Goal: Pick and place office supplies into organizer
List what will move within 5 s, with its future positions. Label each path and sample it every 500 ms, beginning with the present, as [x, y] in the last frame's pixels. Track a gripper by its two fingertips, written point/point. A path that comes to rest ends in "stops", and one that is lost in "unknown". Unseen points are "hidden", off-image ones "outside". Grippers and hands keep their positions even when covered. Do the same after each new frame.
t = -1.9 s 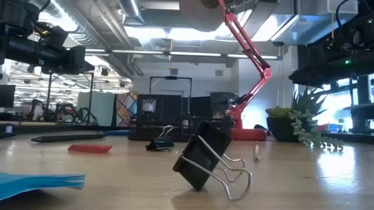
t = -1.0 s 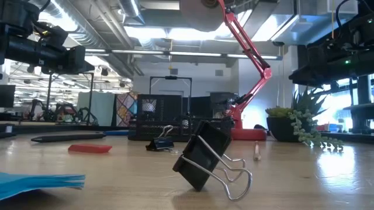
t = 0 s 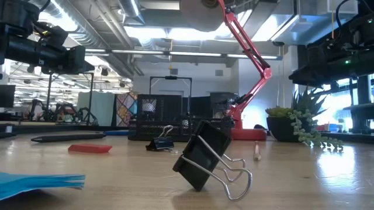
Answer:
robot's left gripper: [89, 70]/[94, 69] [89, 70]/[94, 69] [89, 70]/[94, 69] [89, 70]/[94, 69] [89, 70]/[94, 69] [89, 70]/[94, 69] [89, 70]/[94, 69] [100, 67]/[103, 64] [114, 64]/[114, 61] [127, 85]/[128, 86] [126, 94]/[129, 95]
robot's right gripper: [289, 78]/[293, 82] [289, 78]/[293, 82] [289, 78]/[293, 81] [289, 78]/[293, 82] [289, 78]/[293, 81] [289, 78]/[293, 81] [289, 78]/[293, 81] [289, 77]/[293, 81] [289, 67]/[292, 71] [289, 71]/[292, 75] [289, 75]/[293, 79]

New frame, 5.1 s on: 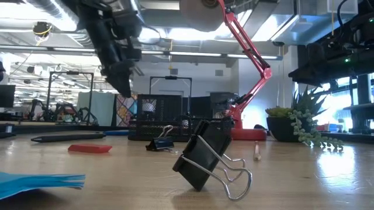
blue-handled scissors: [117, 133] [117, 133] [117, 133] [117, 133] [117, 133] [117, 133] [117, 129] [117, 108] [133, 67] [150, 38] [150, 37]
robot's left gripper: [126, 97]/[129, 97] [118, 118]/[121, 119] [125, 124]/[128, 126] [126, 125]/[129, 126] [122, 136]/[126, 139] [123, 137]/[125, 139] [126, 134]/[127, 135] [128, 105]/[129, 105] [153, 49]/[154, 47] [156, 22]/[155, 19] [153, 20]/[152, 16]

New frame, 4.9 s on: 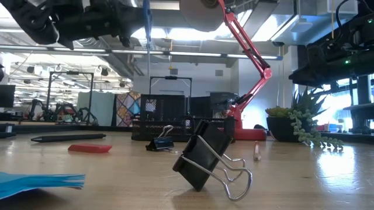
blue-handled scissors: [148, 34] [158, 52] [170, 74] [174, 92] [173, 97] [177, 98] stops
robot's left gripper: [151, 17]/[150, 13] [162, 39]/[162, 36] [179, 62]/[179, 59] [184, 83]/[184, 80] [182, 86]/[183, 84] [182, 83]/[183, 80] [161, 61]/[161, 57] [130, 75]/[130, 71] [102, 100]/[105, 97] [98, 116]/[101, 116] [95, 124]/[100, 124]

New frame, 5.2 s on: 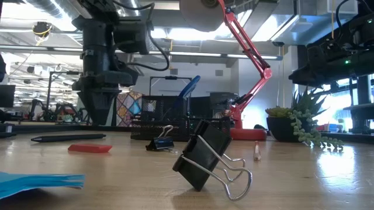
black pen: [68, 138] [68, 138] [68, 138] [66, 137] [69, 117] [114, 77] [147, 64] [156, 74] [163, 85] [163, 101] [162, 106]
robot's left gripper: [97, 123]/[102, 124] [92, 134]/[96, 136] [89, 140]/[93, 143] [92, 141]/[93, 142] [102, 118]/[102, 118] [138, 66]/[138, 65] [168, 33]/[167, 32] [171, 44]/[171, 43] [173, 67]/[173, 67] [174, 84]/[174, 84] [172, 89]/[172, 88]

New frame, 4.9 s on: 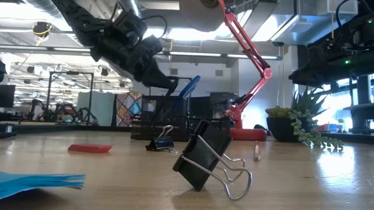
black pen: [162, 104] [162, 112] stops
robot's left gripper: [173, 87]/[173, 87] [172, 90]/[171, 89] [170, 72]/[170, 70] [137, 82]/[134, 76] [70, 103]/[72, 100] [16, 111]/[23, 113] [13, 118]/[19, 120] [10, 125]/[13, 128] outside/[1, 137] outside outside

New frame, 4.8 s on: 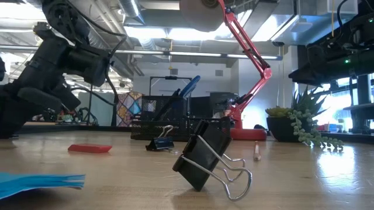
blue-handled scissors: [178, 99] [178, 99] [178, 99] [189, 100] [189, 100] [189, 100] [189, 100] [189, 100] [188, 100] [188, 100] [183, 99]
black pen: [162, 112] [162, 112] [162, 112] [174, 113] [174, 113] [174, 113] [174, 113] [174, 113] [173, 113] [173, 113] [168, 113]
black pen: [4, 136] [4, 136] [5, 136] [79, 125] [85, 107] [123, 78] [146, 67] [169, 63] [171, 89] [166, 104] [165, 108]
black mesh desk organizer: [181, 119] [181, 119] [181, 119] [191, 120] [191, 120] [191, 120] [191, 120] [191, 120] [190, 120] [190, 120] [186, 120]
robot's left gripper: outside outside [7, 140]/[6, 141] [96, 123]/[96, 123] [101, 105]/[101, 105] [140, 61]/[141, 61] [162, 40]/[162, 39] [175, 41]/[175, 41] [182, 69]/[182, 69] [174, 89]/[174, 89] [171, 92]/[171, 92]

